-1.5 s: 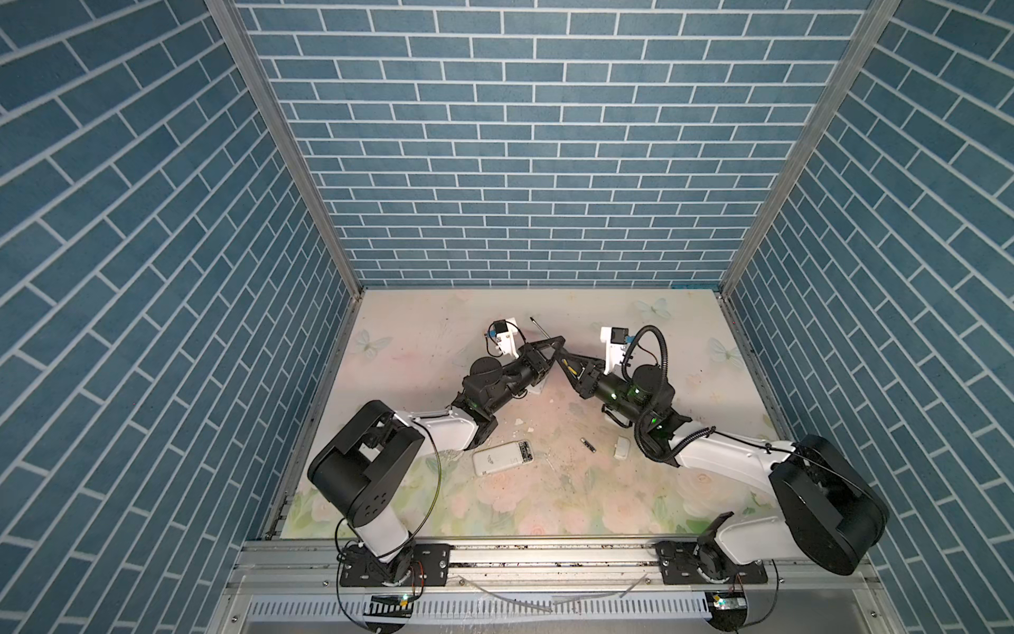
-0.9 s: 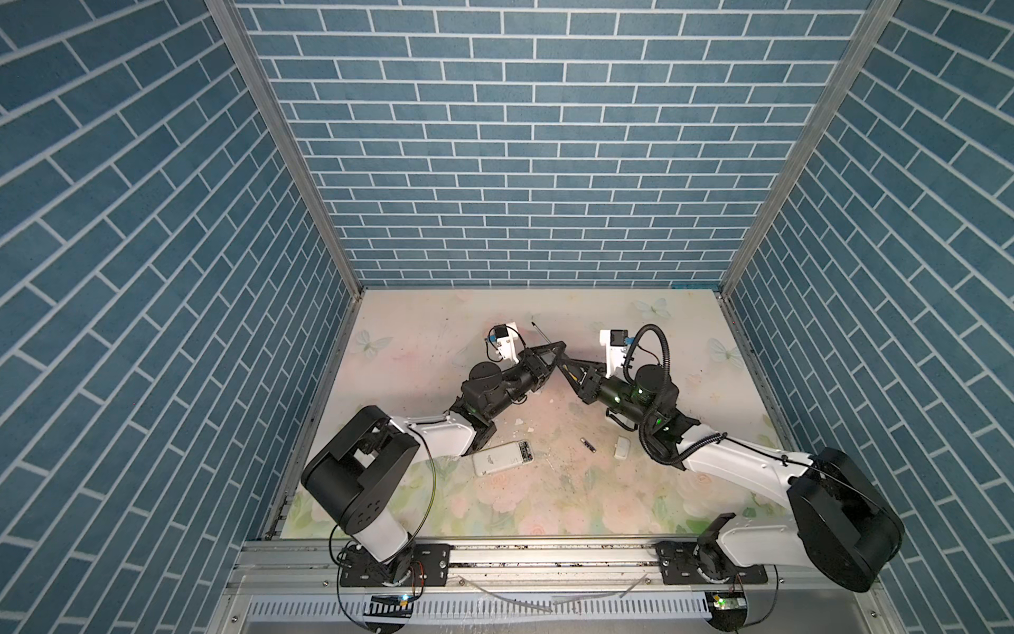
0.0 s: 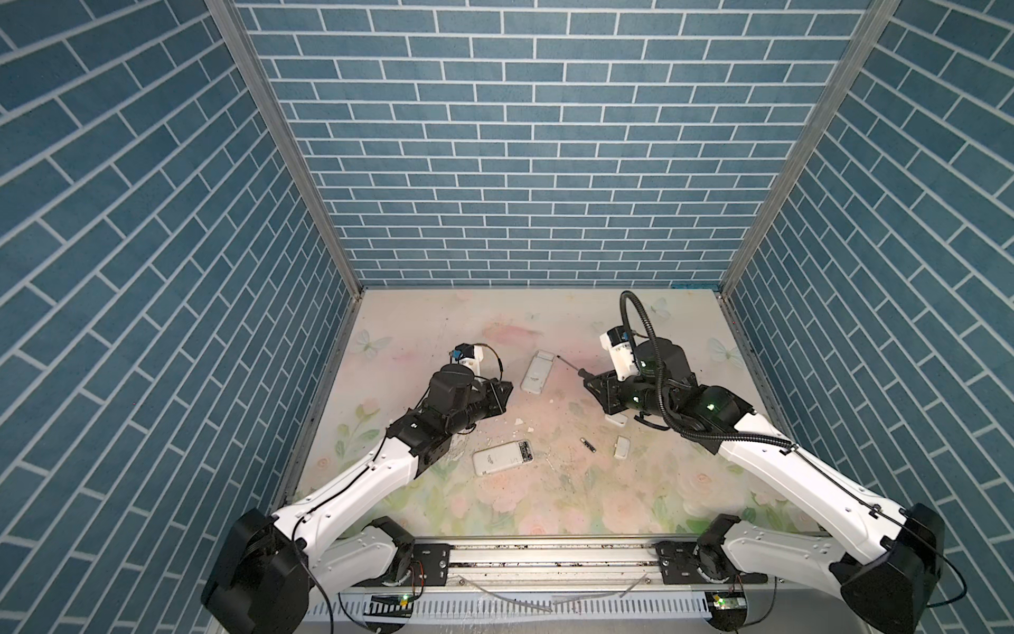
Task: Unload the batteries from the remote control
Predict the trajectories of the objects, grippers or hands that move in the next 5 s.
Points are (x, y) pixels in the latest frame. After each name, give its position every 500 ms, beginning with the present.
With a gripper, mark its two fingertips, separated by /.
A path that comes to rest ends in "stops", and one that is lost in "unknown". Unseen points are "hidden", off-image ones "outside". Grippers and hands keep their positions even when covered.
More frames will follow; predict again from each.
black and yellow screwdriver: (578, 371) (577, 398) (575, 424) (575, 433) stops
robot's left gripper: (510, 387)/(513, 386) (489, 433)/(490, 432) (483, 450)/(484, 450) (477, 447)/(495, 444) (484, 449)/(513, 455) (485, 456)/(513, 468) (492, 457)/(512, 466) (507, 459)/(525, 473) stops
robot's right gripper: (585, 383)/(591, 381) (584, 440)/(591, 436) (578, 437)/(585, 432) (575, 443)/(582, 438) (572, 444)/(579, 439) stops

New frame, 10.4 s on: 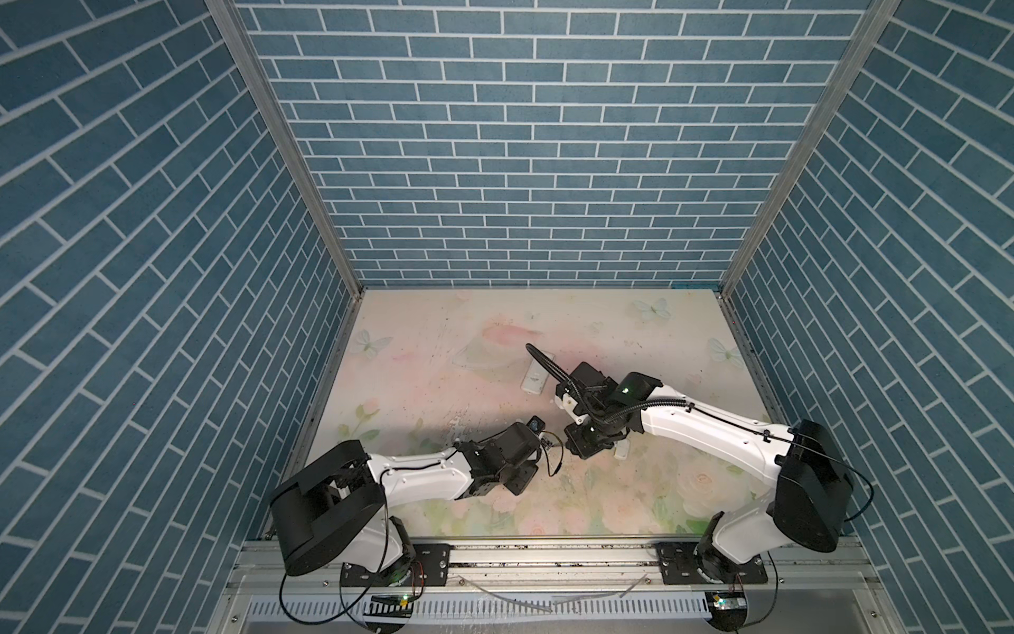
robot's right gripper: (573, 450)/(579, 447) (571, 449)/(577, 446) (568, 445)/(574, 442) (569, 444)/(575, 441) (568, 444)/(574, 440) (572, 445)/(579, 442) (576, 443)/(582, 440) (579, 443)/(585, 439) (590, 436)/(597, 433) (584, 441)/(590, 437) (581, 443)/(587, 440)

